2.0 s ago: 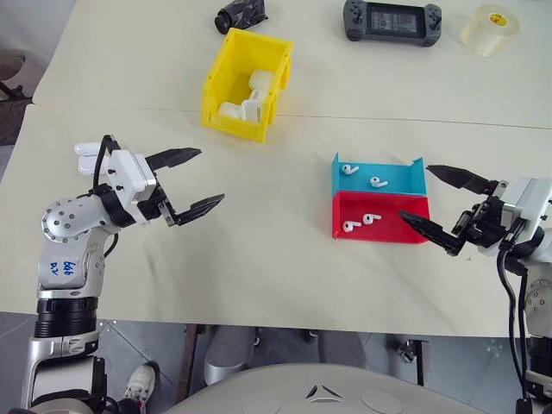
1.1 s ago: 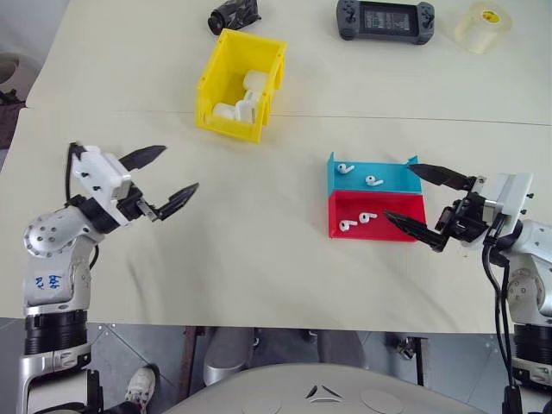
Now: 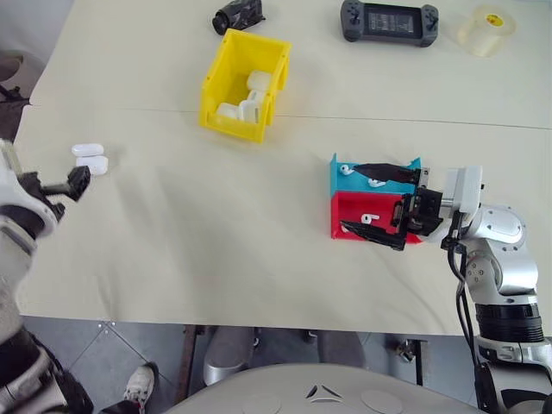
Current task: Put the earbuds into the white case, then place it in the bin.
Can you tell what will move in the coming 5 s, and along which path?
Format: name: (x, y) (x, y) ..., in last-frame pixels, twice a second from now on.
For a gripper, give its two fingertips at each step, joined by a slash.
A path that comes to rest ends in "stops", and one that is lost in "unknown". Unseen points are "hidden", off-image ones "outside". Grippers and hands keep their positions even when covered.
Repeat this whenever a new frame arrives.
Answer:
white earbud case: (90, 160) (85, 161) (88, 160) (85, 161) (87, 168) (159, 129) (262, 190) (345, 218) (323, 210) (322, 206) (328, 204)
left gripper: (36, 173)/(86, 167) (66, 167)/(115, 173) (69, 162)/(116, 167) (67, 166)/(114, 171) (69, 175)/(108, 180) (147, 121)/(183, 148) (254, 174)/(278, 213) (343, 190)/(354, 250) (321, 187)/(332, 237) (319, 185)/(330, 232) (325, 183)/(337, 230)
right gripper: (352, 167)/(340, 221) (346, 173)/(336, 227) (346, 174)/(334, 229) (348, 174)/(335, 228) (348, 173)/(334, 227) (366, 169)/(349, 222) (429, 191)/(405, 241) (480, 221)/(448, 266) (405, 193)/(386, 239) (384, 194)/(371, 238) (373, 207)/(365, 229)

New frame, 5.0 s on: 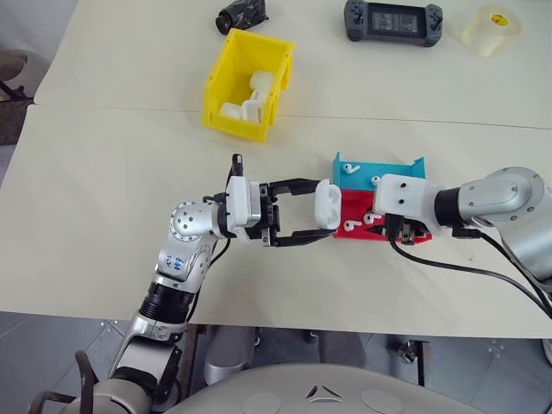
white earbud case: (328, 204) (328, 203) (328, 203) (327, 204) (310, 196) (311, 165) (320, 165) (321, 166) (323, 168) (313, 168) (302, 170)
white earbud: (372, 218) (372, 218) (372, 218) (375, 217) (360, 172) (348, 138) (340, 132) (339, 136) (338, 142) hidden hidden
left gripper: (325, 183)/(337, 230) (325, 182)/(337, 229) (326, 181)/(338, 229) (324, 183)/(337, 230) (306, 177)/(323, 223) (305, 152)/(325, 195) (314, 151)/(333, 197) (315, 153)/(334, 198) (317, 155)/(335, 200) (308, 155)/(327, 199) (296, 158)/(317, 199)
right gripper: (373, 207)/(365, 229) (370, 213)/(365, 226) (370, 214)/(366, 225) (371, 212)/(369, 223) (360, 161)/(352, 179) (349, 126)/(337, 143) (342, 121)/(330, 136) (342, 121)/(329, 139) (342, 122)/(326, 144) (369, 124)/(342, 165) (397, 139)/(367, 186)

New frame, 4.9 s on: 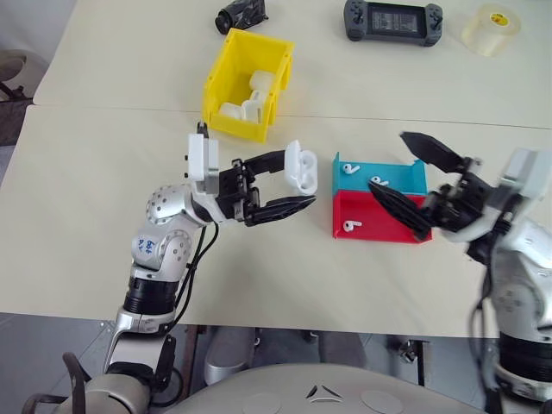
white earbud case: (301, 168) (304, 178) (307, 188) (309, 194) (310, 192) (309, 190) (308, 190) (306, 187) (308, 180) (316, 170) (317, 168)
white earbud: (352, 226) (352, 226) (352, 226) (352, 226) (350, 228) (351, 229) (348, 227) (357, 183) (359, 145) (336, 138) (339, 145)
left gripper: (295, 156)/(317, 198) (299, 164)/(319, 207) (302, 171)/(321, 217) (304, 176)/(323, 222) (304, 174)/(323, 220) (304, 173)/(323, 219) (303, 173)/(322, 219) (300, 171)/(319, 216) (302, 166)/(321, 211) (310, 157)/(329, 203) (311, 155)/(331, 201)
right gripper: (400, 134)/(367, 181) (384, 159)/(363, 207) (368, 185)/(359, 232) (357, 201)/(358, 244) (351, 211)/(348, 240) (350, 221)/(347, 237) (345, 220)/(343, 234) (354, 175)/(348, 190) (356, 135)/(346, 150) (332, 128)/(322, 141) (336, 134)/(326, 148)

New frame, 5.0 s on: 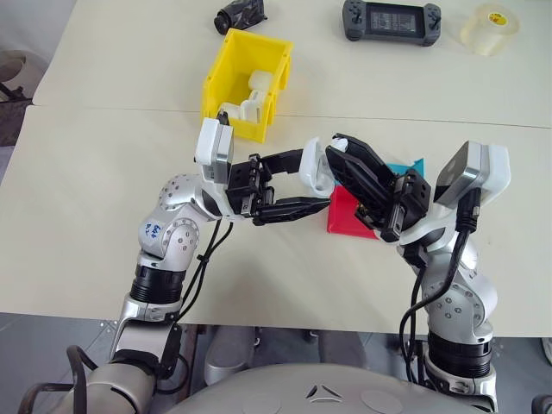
white earbud case: (317, 168) (315, 175) (313, 181) (310, 185) (305, 185) (300, 184) (302, 186) (308, 188) (314, 191) (314, 187) (315, 185)
white earbud: (339, 145) (335, 153) (330, 161) (325, 166) (317, 170) (309, 174) (308, 178) (314, 179) (320, 181) (321, 178) (322, 174)
left gripper: (311, 155)/(331, 201) (310, 161)/(328, 207) (308, 166)/(325, 214) (305, 170)/(321, 218) (301, 170)/(317, 216) (296, 170)/(312, 213) (297, 171)/(313, 214) (304, 173)/(320, 216) (310, 175)/(326, 217) (310, 172)/(327, 214) (310, 170)/(329, 211)
right gripper: (336, 134)/(326, 148) (332, 142)/(322, 157) (328, 150)/(318, 166) (341, 159)/(329, 178) (381, 171)/(362, 198) (421, 182)/(395, 217) (443, 183)/(417, 217) (416, 168)/(401, 204) (390, 153)/(385, 191) (380, 161)/(379, 191) (371, 170)/(373, 191)

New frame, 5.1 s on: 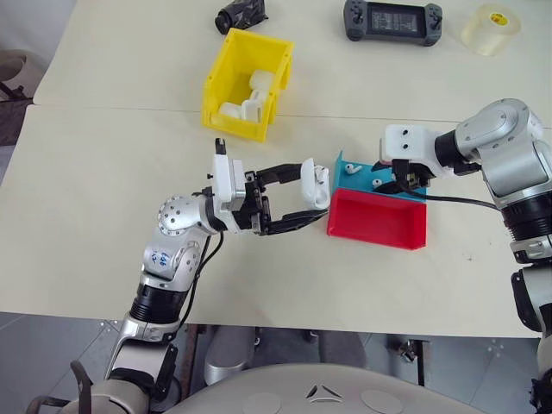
right gripper: (371, 170)/(373, 191) (373, 177)/(373, 189) (379, 156)/(378, 169) (385, 162)/(382, 185) (371, 165)/(372, 195) (383, 141)/(380, 173) (379, 153)/(379, 178) (375, 165)/(378, 183) (372, 168)/(375, 181) stops

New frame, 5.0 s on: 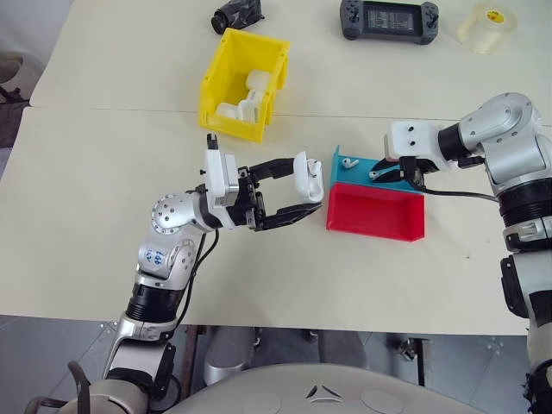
white earbud case: (309, 178) (310, 169) (323, 157) (336, 144) (334, 142) (320, 155) (316, 182) (313, 204) (282, 166) (235, 106) (221, 62)
white earbud: (314, 167) (316, 159) (329, 146) (342, 134) (341, 132) (328, 141) hidden hidden hidden hidden hidden
white earbud: (377, 175) (386, 134) (364, 140) (343, 147) (342, 150) (329, 162) hidden hidden hidden hidden hidden
left gripper: (304, 163)/(323, 204) (304, 155)/(323, 195) (317, 143)/(336, 183) (329, 131)/(348, 171) (326, 129)/(348, 169) (314, 143)/(333, 182) (312, 165)/(324, 205) (311, 184)/(317, 223) (275, 151)/(292, 185) (222, 99)/(250, 118) (207, 59)/(238, 69)
right gripper: (371, 170)/(373, 181) (384, 129)/(379, 141) (367, 134)/(359, 144) (350, 139)/(340, 147) (349, 157)/(337, 175) (359, 168)/(349, 191) (328, 178)/(322, 191) (303, 186)/(301, 191) (361, 175)/(358, 183) (387, 165)/(365, 195) (403, 159)/(367, 201)

